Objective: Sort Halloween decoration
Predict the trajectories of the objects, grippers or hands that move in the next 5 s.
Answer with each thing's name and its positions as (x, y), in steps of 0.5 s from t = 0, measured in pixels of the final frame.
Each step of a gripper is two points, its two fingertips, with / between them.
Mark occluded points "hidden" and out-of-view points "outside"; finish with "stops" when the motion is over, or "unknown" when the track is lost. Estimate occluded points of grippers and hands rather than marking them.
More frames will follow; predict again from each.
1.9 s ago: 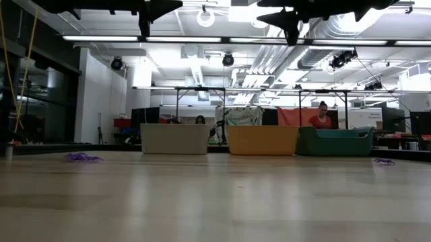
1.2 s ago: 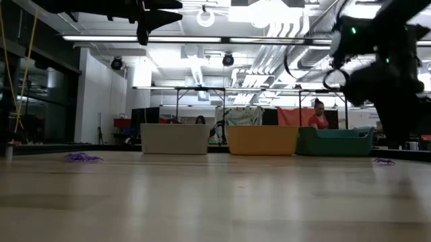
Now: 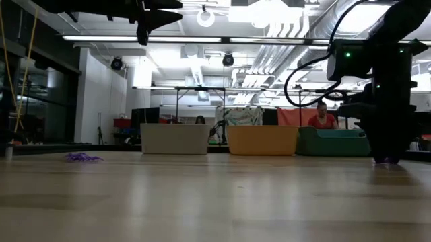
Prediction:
purple toy spider: (385, 162) (346, 132) (248, 15) (237, 5) (224, 28) (196, 85) hidden hidden hidden hidden hidden
robot's left gripper: (182, 16)/(183, 7) (182, 16)/(183, 7) (183, 10)/(183, 0) (183, 10)/outside outside outside outside outside outside (183, 8)/outside (183, 12)/(183, 3)
robot's right gripper: (378, 164)/(391, 164) (348, 138)/(349, 138) (246, 19)/(246, 19) (242, 5)/(242, 5) (234, 26)/(234, 26) (193, 83)/(193, 83) (182, 112)/(185, 114) (181, 97)/(189, 106) (222, 57)/(226, 65) outside/(257, 7) outside/(257, 6)

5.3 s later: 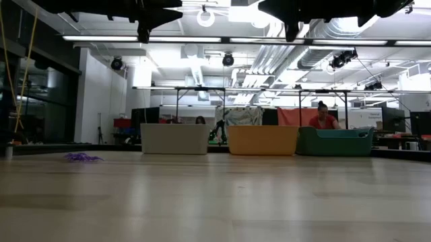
purple toy spider: (78, 157) (78, 157) (78, 157) (78, 157) (74, 157) (71, 157) (71, 157) (70, 158) (66, 158) (57, 160) (47, 161)
purple toy spider: (77, 158) (77, 158) (78, 158) (79, 158) (72, 159) (70, 159) (69, 159) (68, 159) (61, 160) (45, 162) (30, 163)
robot's left gripper: (183, 15)/(183, 6) (183, 15)/(183, 6) (105, 116)/(108, 109) (76, 152)/(82, 149) (70, 157)/(73, 155) (69, 120)/(69, 120) (71, 128)/(72, 126) (73, 154)/(78, 150) (74, 157)/(77, 156) (75, 140)/(75, 140) (52, 147)/(54, 144)
robot's right gripper: (259, 8)/(258, 8) (259, 10)/(259, 10) (259, 13)/(259, 13) (259, 18)/(259, 18) (259, 21)/(259, 21) (259, 22)/(259, 22) (260, 23)/(260, 23) (260, 25)/(260, 25) stops

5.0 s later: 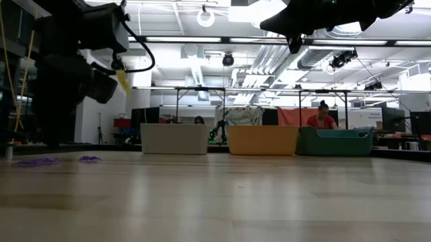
purple toy spider: (47, 161) (46, 161) (58, 150) (130, 73) (189, 20) (194, 29) (184, 69) hidden hidden hidden hidden
robot's left gripper: (52, 147)/(54, 144) (46, 162)/(50, 161) (49, 165)/(49, 165) (124, 77)/(124, 77) (195, 15)/(195, 15) (196, 15)/(196, 15) (183, 68)/(183, 68) (172, 133)/(172, 133) (172, 139)/(175, 138) (181, 111)/(188, 106) (186, 34)/(189, 24)
robot's right gripper: (261, 27)/(261, 27) (261, 28)/(261, 28) (261, 29)/(261, 29) (261, 29)/(261, 29) (259, 15)/(259, 15) (259, 16)/(259, 16) (259, 18)/(259, 18) (258, 22)/(258, 22) (259, 28)/(259, 28) stops

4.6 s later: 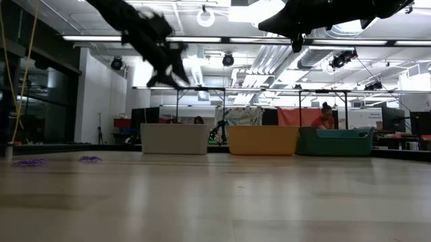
purple toy spider: (90, 159) (90, 159) (90, 159) (90, 159) (90, 159) (90, 159) (90, 159) (90, 159) (89, 159) (100, 139) (184, 45)
robot's left gripper: (184, 93)/(190, 88) (186, 28)/(189, 16) (185, 17)/(184, 4) (185, 17)/(184, 5) (185, 11)/(185, 11) (185, 16)/(185, 13) (124, 100)/(130, 93) (87, 147)/(94, 147) (87, 162)/(96, 164) (96, 150)/(96, 150) (194, 50)/(195, 50)

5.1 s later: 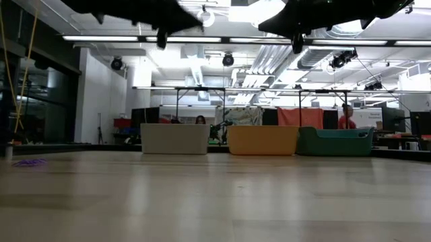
purple toy spider: (201, 26) (205, 7) (203, 22) (185, 107) hidden hidden hidden hidden hidden hidden hidden
robot's left gripper: (202, 26)/(202, 26) (205, 2)/(205, 2) (205, 19)/(205, 19) (186, 104)/(186, 104) (183, 137)/(183, 137) (182, 122)/(188, 120) (205, 47)/(208, 39) (207, 8)/outside (207, 7)/(207, 7) (207, 12)/(207, 12) (189, 31)/(189, 31)
robot's right gripper: (259, 29)/(259, 29) (258, 15)/(258, 15) (258, 15)/(258, 15) (258, 15)/(258, 15) (258, 17)/(258, 17) (258, 18)/(258, 18) stops

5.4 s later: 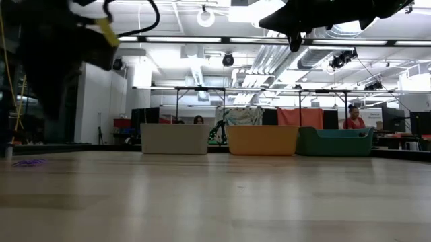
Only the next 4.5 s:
purple toy spider: (29, 163) (29, 163) (29, 163) (35, 163) (60, 163) (60, 163) (71, 161) (146, 88) (201, 18) (204, 13)
robot's left gripper: (57, 118)/(57, 118) (49, 135)/(48, 135) (32, 160)/(19, 161) (35, 167)/(25, 169) (41, 157)/(41, 157) (67, 157)/(60, 157) (67, 171)/(56, 174) (109, 107)/(108, 107) (201, 22)/(201, 22) (203, 12)/(203, 12)
robot's right gripper: (259, 25)/(259, 25) (259, 30)/(259, 30) (260, 33)/(260, 33) (260, 34)/(260, 34) (260, 34)/(260, 34) (260, 35)/(260, 35) (260, 35)/(260, 35) (260, 35)/(260, 35) (258, 18)/(258, 18) (258, 16)/(258, 16)

